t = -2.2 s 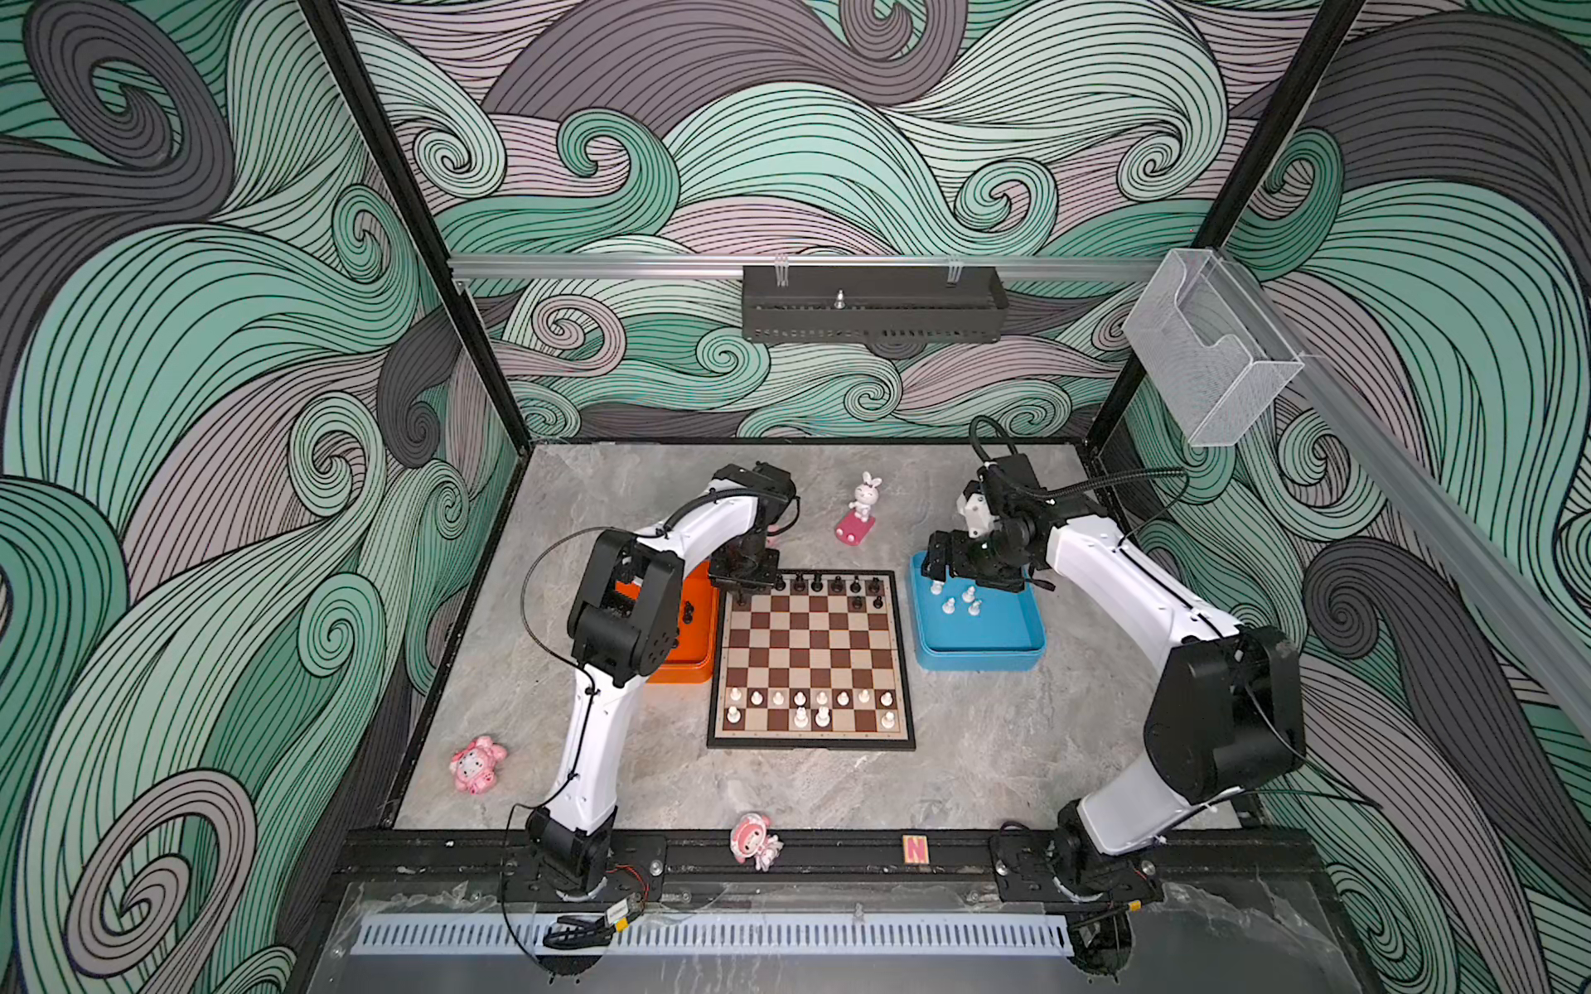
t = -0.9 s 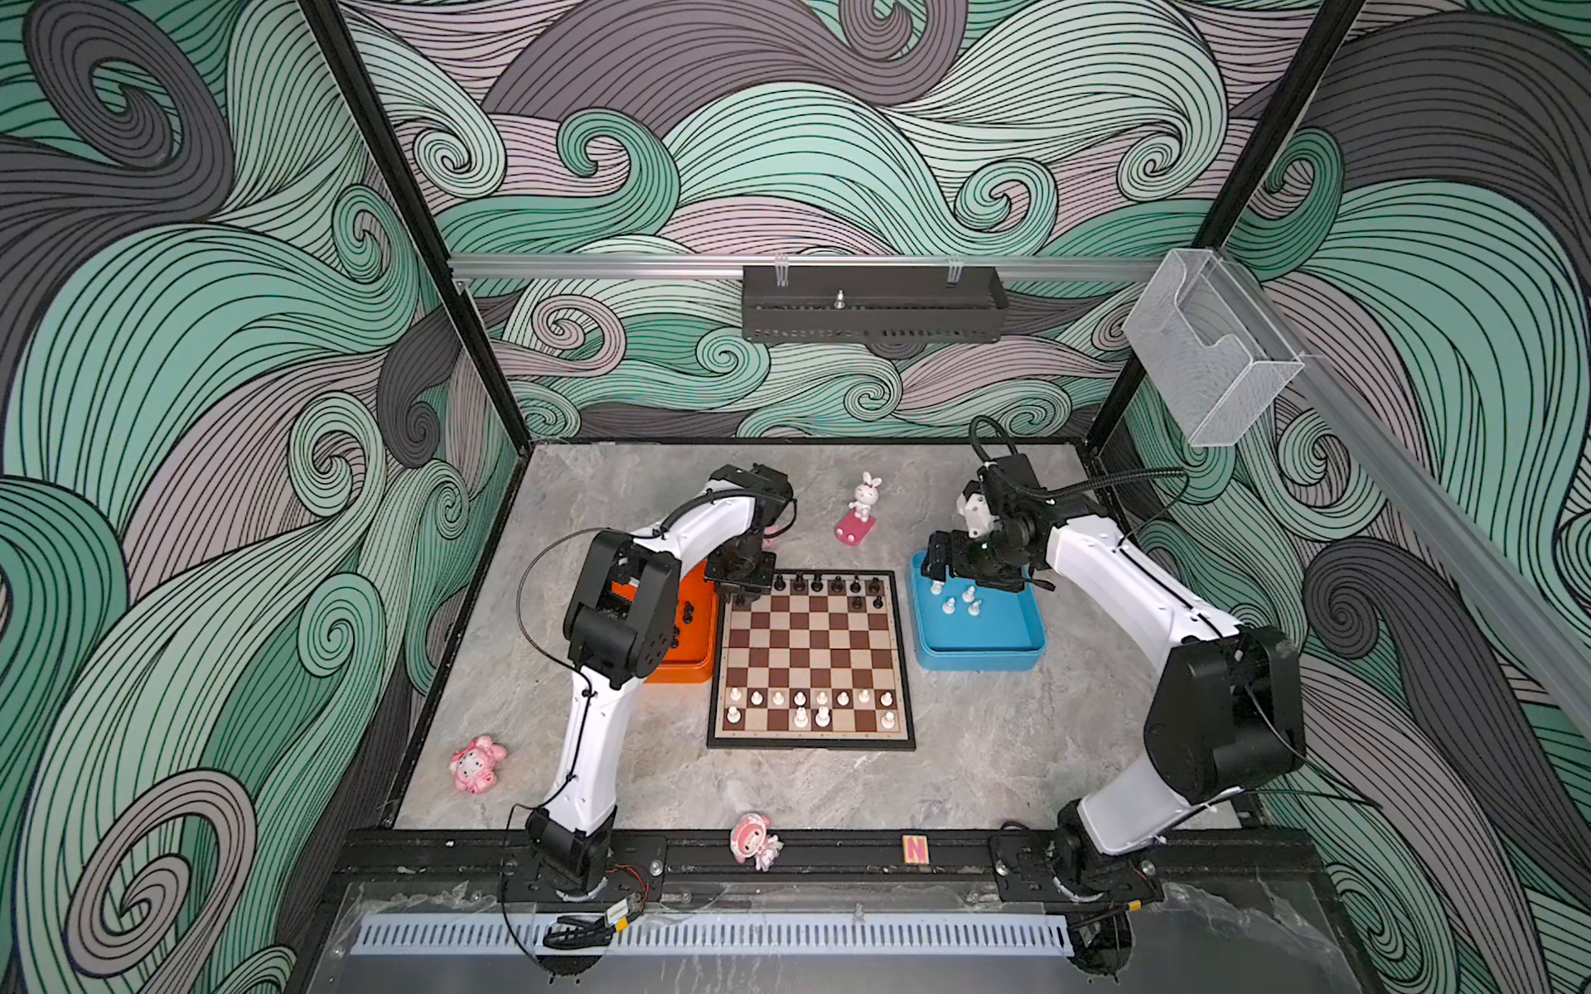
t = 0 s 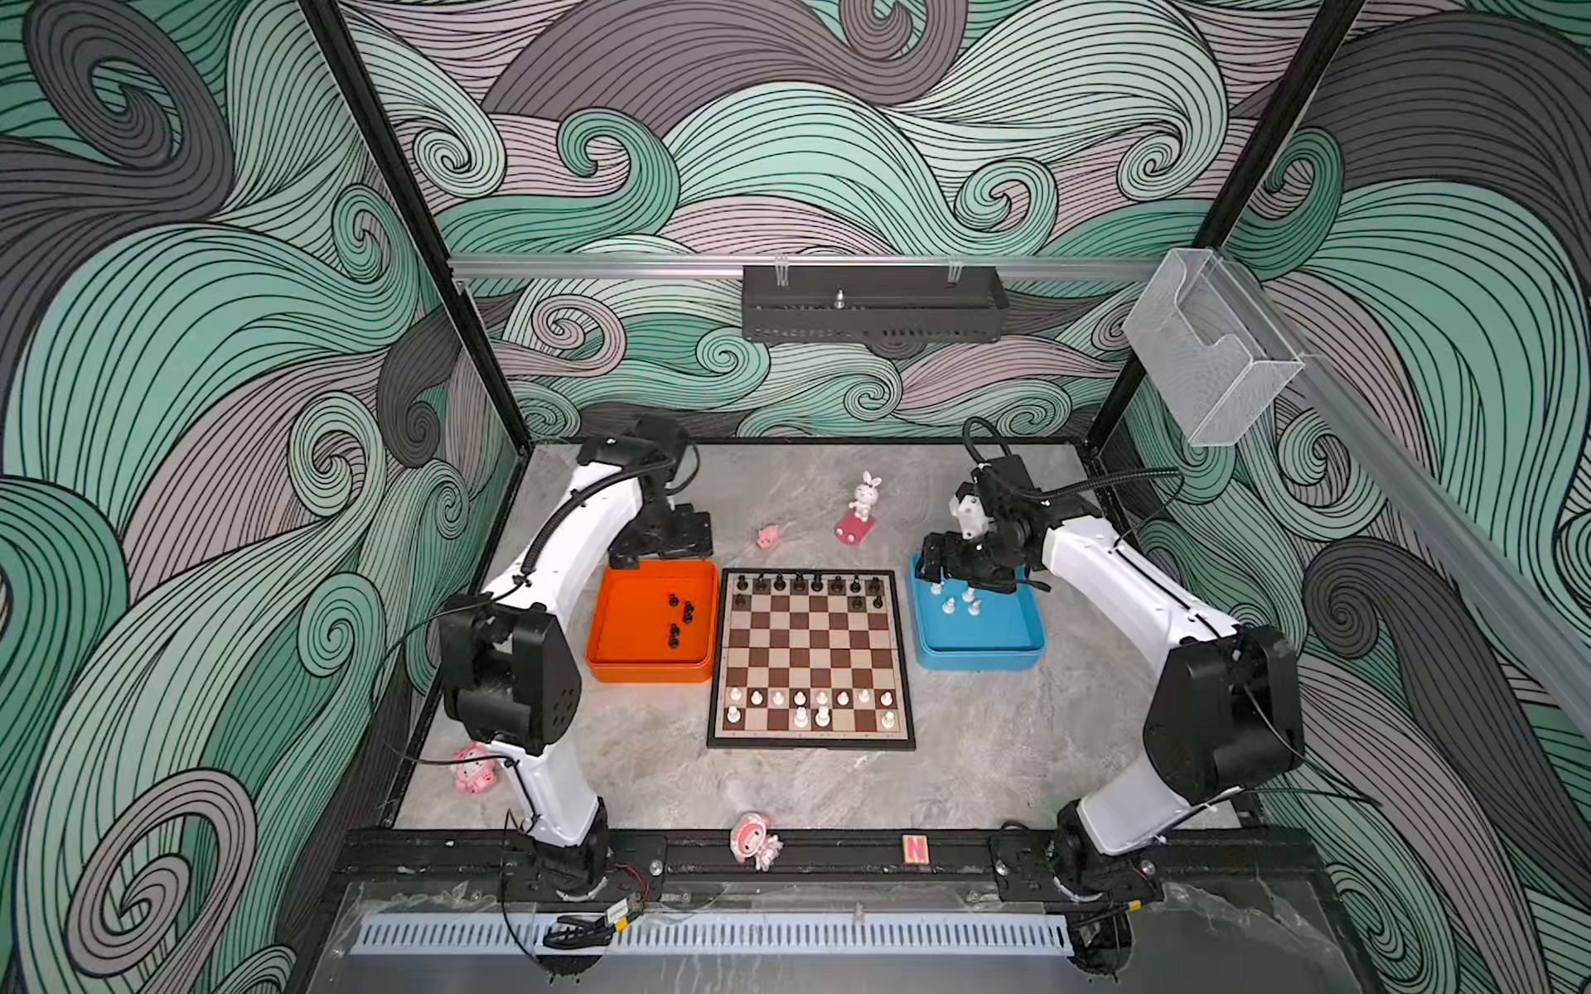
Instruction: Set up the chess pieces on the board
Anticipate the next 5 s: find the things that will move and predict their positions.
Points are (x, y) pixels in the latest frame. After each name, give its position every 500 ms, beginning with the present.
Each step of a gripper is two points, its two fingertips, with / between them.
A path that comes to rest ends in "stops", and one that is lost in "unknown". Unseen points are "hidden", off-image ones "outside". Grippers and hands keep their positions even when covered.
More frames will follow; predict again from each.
black pawn: (671, 599) (671, 599) (671, 599) (671, 599) (671, 599) (671, 595) (719, 572) (744, 574) (757, 586) (758, 594) (758, 599)
robot's left gripper: (642, 566)/(703, 557) (632, 605)/(677, 596) (648, 602)/(677, 596) (662, 598)/(683, 594) (669, 599)/(679, 597) (671, 598)/(675, 597) (715, 564)/(719, 564) (748, 582)/(753, 582) (756, 586)/(761, 586) stops

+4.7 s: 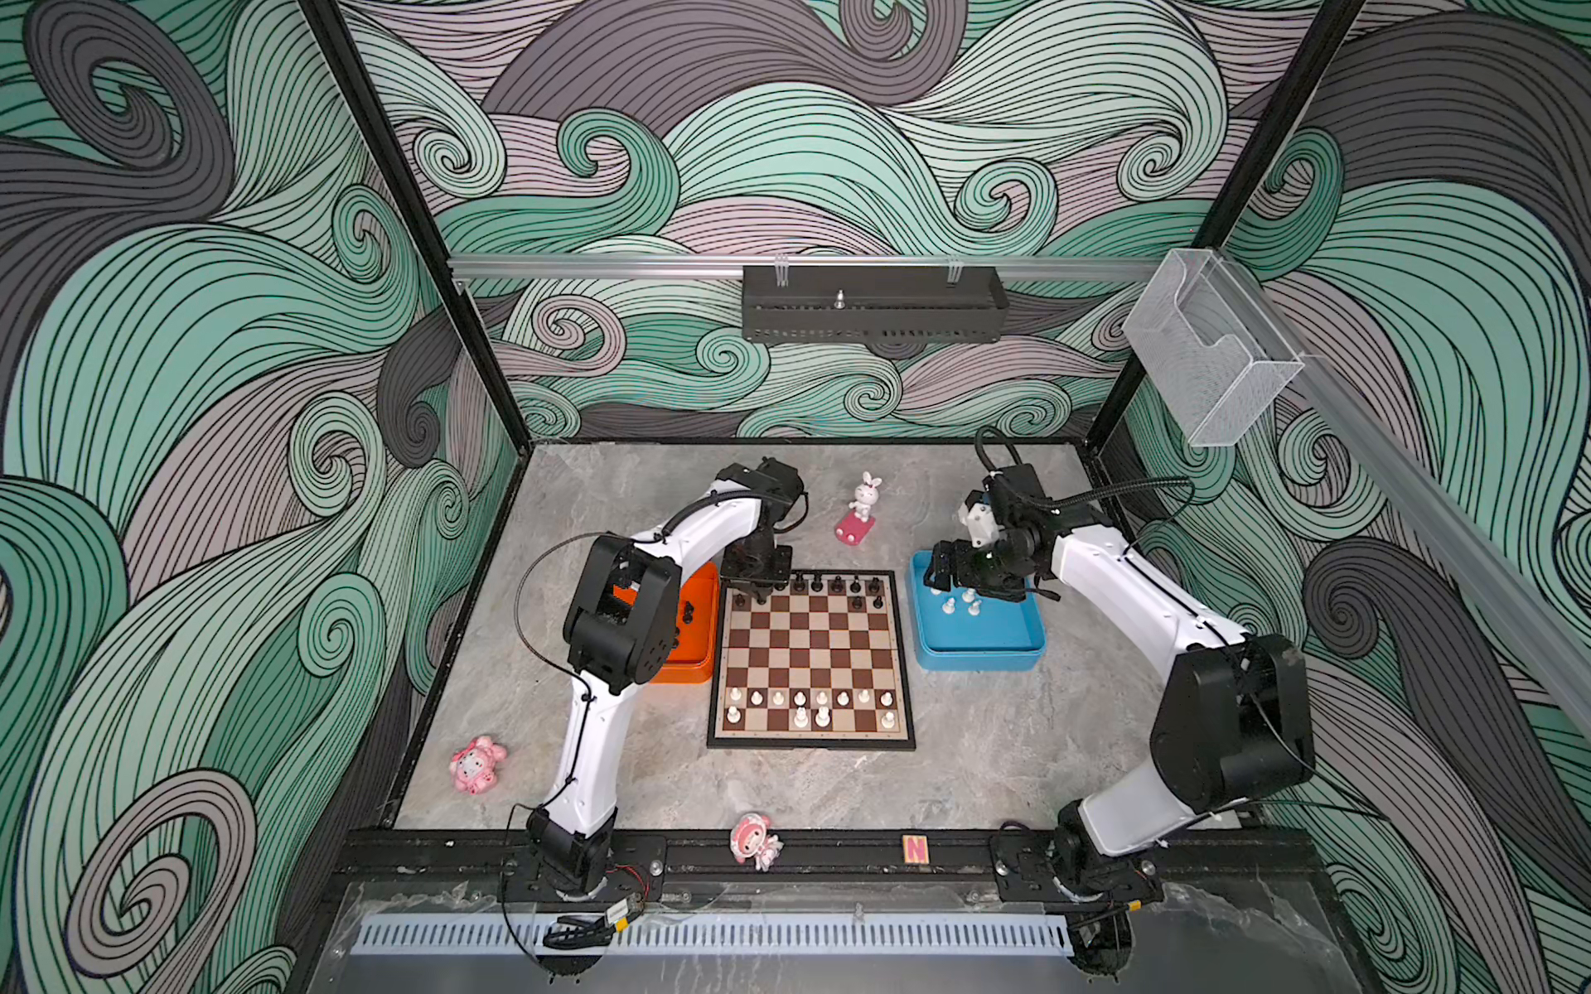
robot's left gripper: (759, 596)/(764, 597) (758, 598)/(765, 599) (758, 598)/(766, 599) (752, 597)/(771, 599) (727, 550)/(778, 554) (614, 537)/(670, 523) (609, 550)/(661, 530) stops
robot's right gripper: (926, 580)/(975, 588) (927, 580)/(976, 588) (927, 580)/(976, 588) (927, 580)/(976, 588) (951, 571)/(1002, 581) (967, 588)/(1004, 597) (941, 593)/(970, 600) stops

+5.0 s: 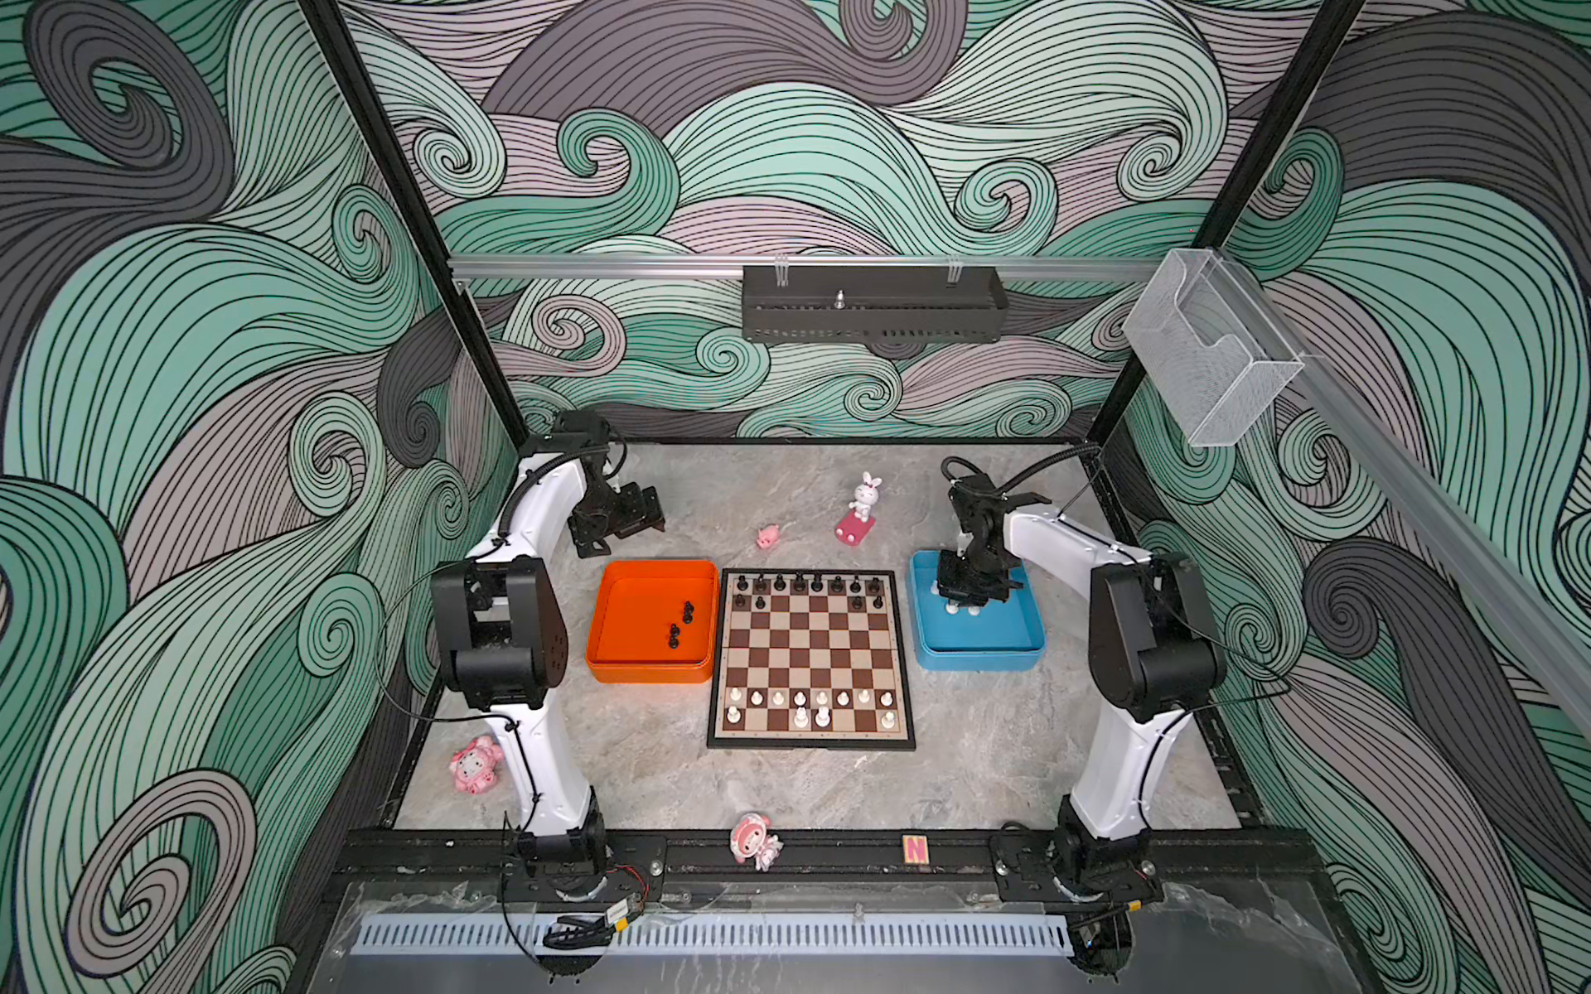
white chess piece: (952, 604) hidden hidden hidden hidden (843, 714) stops
robot's right gripper: (951, 601)/(957, 602) (912, 587)/(917, 587) (852, 675)/(857, 673) (844, 701)/(850, 699) (840, 704)/(846, 702) (841, 708)/(846, 706) (842, 712)/(850, 710) (842, 713)/(850, 710) (839, 717)/(850, 713) (838, 718)/(850, 714) (824, 707)/(860, 695)

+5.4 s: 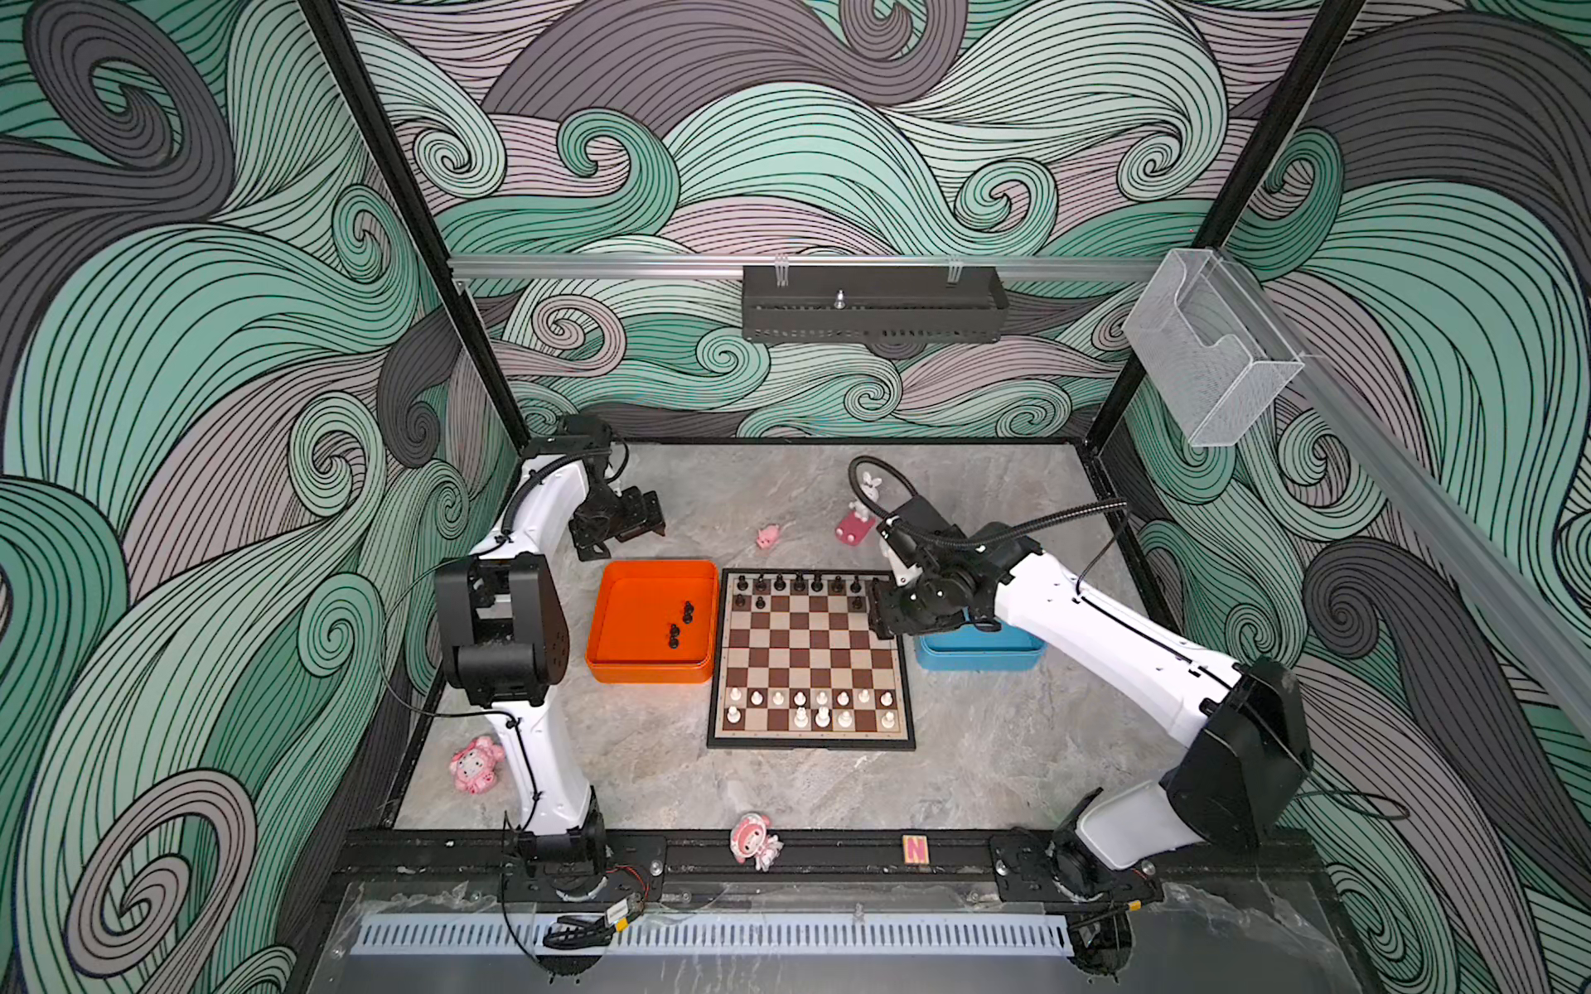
robot's left gripper: (614, 554)/(664, 532) (632, 581)/(685, 566) (643, 619)/(683, 612) (657, 621)/(683, 619) (663, 628)/(683, 627) (666, 633)/(681, 632) (668, 627)/(681, 627) stops
robot's right gripper: (870, 626)/(912, 620) (921, 567)/(975, 574) (932, 570)/(991, 582) stops

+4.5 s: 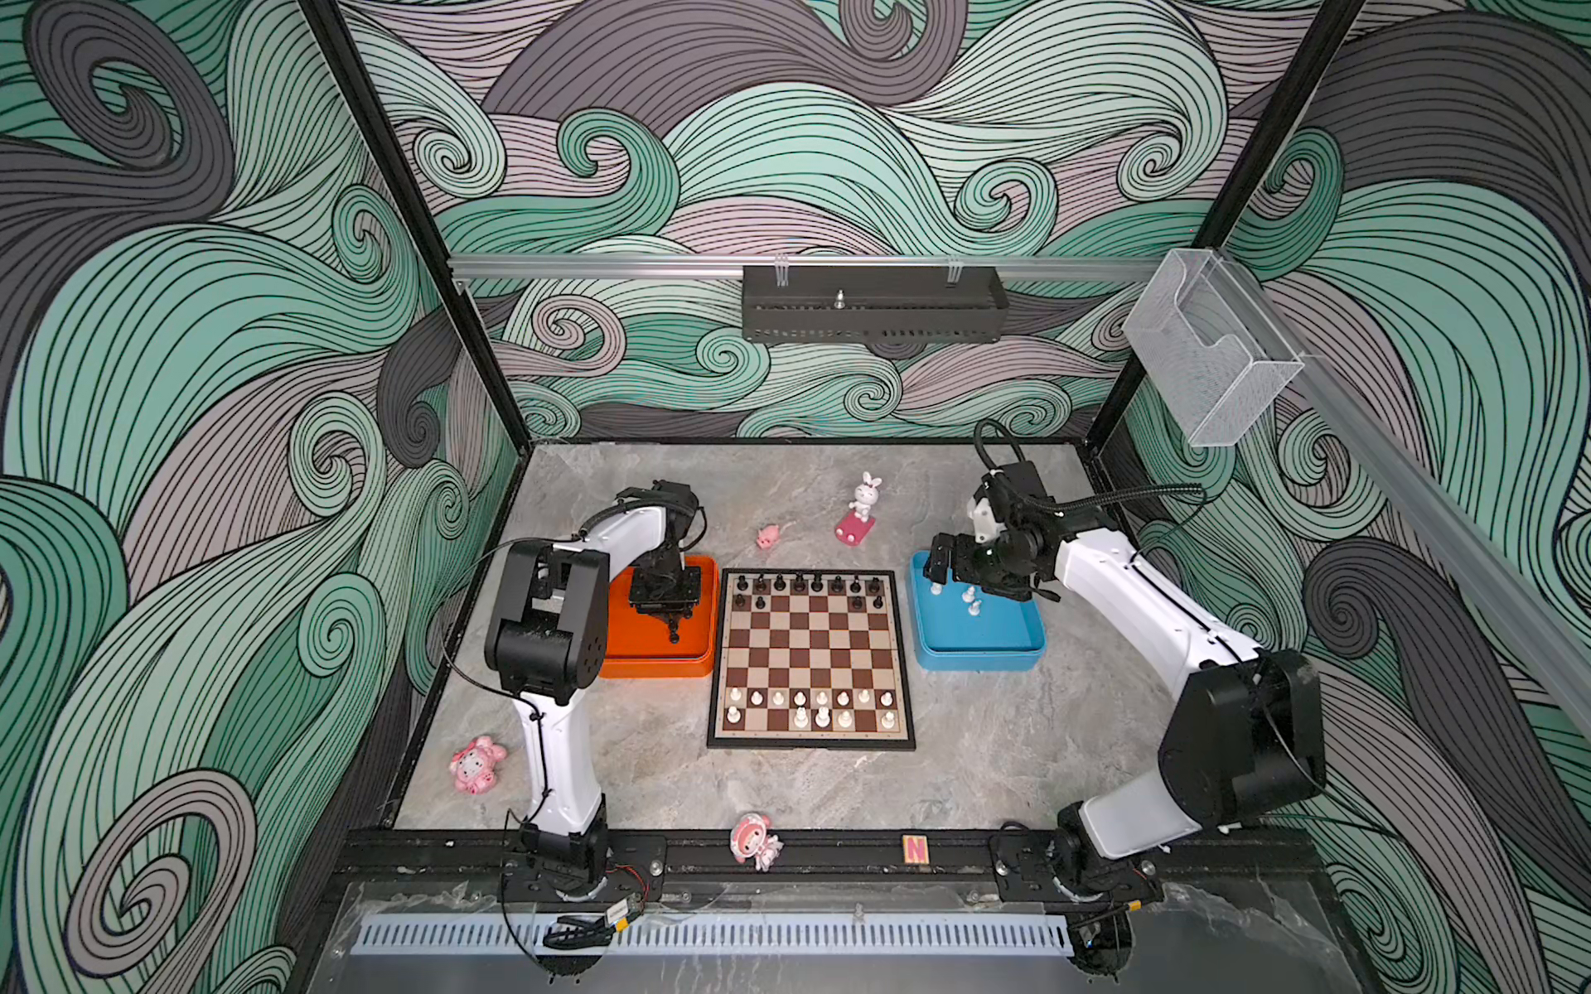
black pawn: (674, 624) (670, 617) (690, 590) (747, 584) (777, 593) stops
robot's left gripper: (671, 621)/(677, 621) (669, 621)/(673, 621) (679, 586)/(683, 586) (757, 579)/(762, 580) (775, 595)/(779, 595) stops

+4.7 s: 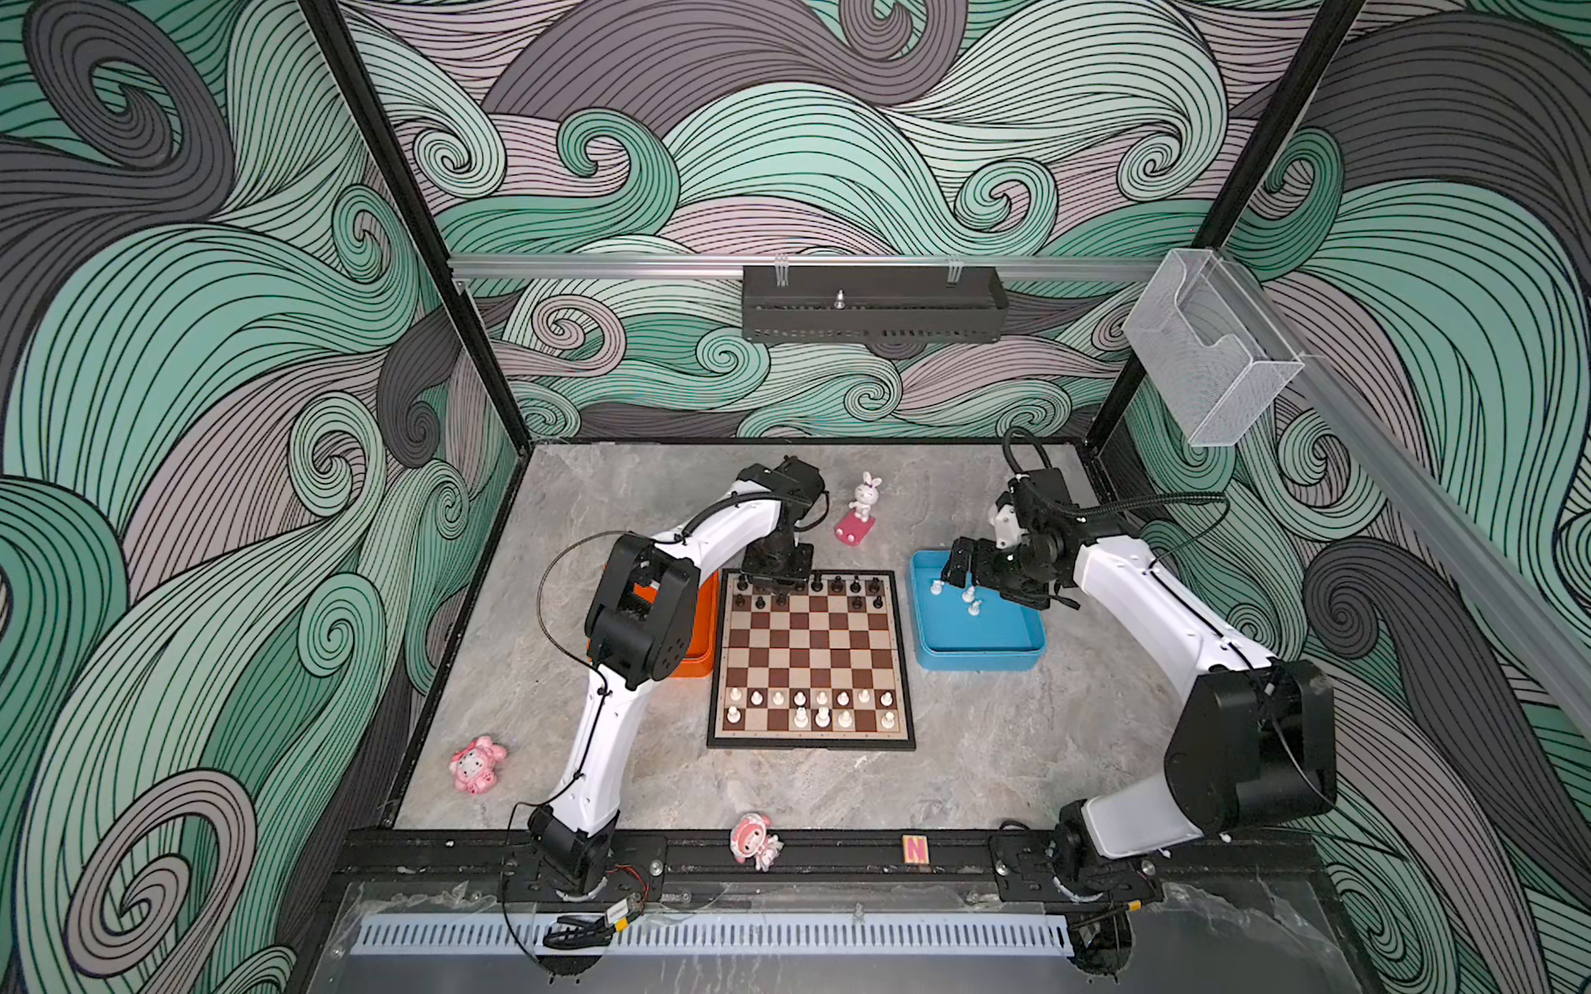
robot's left gripper: (780, 592)/(788, 593) (780, 592)/(787, 593) (777, 597)/(785, 598) (779, 597)/(787, 598) (777, 596)/(788, 598) (773, 583)/(792, 586) (739, 547)/(794, 555) (628, 542)/(687, 533) stops
robot's right gripper: (944, 576)/(1001, 592) (945, 576)/(1002, 592) (945, 577)/(1001, 594) (945, 577)/(1001, 594) (945, 577)/(1001, 594) (945, 577)/(1001, 594) (954, 568)/(1012, 584) (964, 572)/(1011, 585) (970, 593)/(995, 603) stops

